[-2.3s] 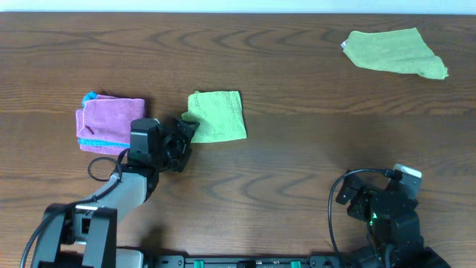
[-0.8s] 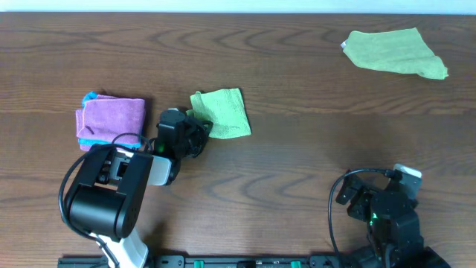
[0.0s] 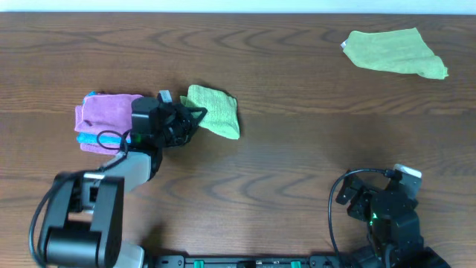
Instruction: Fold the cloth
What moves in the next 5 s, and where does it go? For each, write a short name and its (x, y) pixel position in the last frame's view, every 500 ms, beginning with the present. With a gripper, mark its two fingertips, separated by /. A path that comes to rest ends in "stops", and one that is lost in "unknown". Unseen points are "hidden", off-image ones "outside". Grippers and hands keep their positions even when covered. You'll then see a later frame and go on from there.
small folded green cloth: (213, 111) (202, 107) (175, 103) (152, 103) (130, 103) (111, 104) (106, 107) (102, 111) (104, 113) (102, 117) (102, 117)
robot's left gripper: (205, 111)/(205, 110) (195, 106)/(195, 106) (164, 103)/(164, 102) (125, 87)/(125, 87) (107, 99)/(107, 98) (105, 105)/(105, 105) (105, 110)/(105, 110) (85, 122)/(86, 108) (81, 129)/(82, 103) (74, 139)/(73, 112) (74, 140)/(74, 113)

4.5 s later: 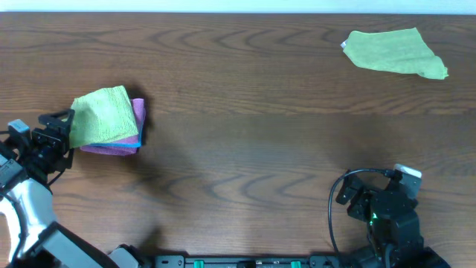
robot's left gripper: (73, 138)/(72, 111) (74, 141)/(75, 114) (72, 148)/(76, 120) (74, 162)/(81, 132) (79, 152)/(87, 125) (89, 142)/(95, 119) (107, 123)/(138, 114) (112, 132)/(156, 138) (121, 173)/(160, 181) (124, 183)/(161, 189) (117, 187)/(155, 187)

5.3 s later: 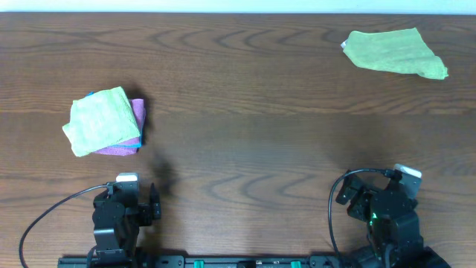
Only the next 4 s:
robot's right gripper: (348, 171)/(387, 186) (348, 171)/(387, 186) (361, 172)/(398, 192) (342, 177)/(380, 184) (331, 184)/(368, 186) stops

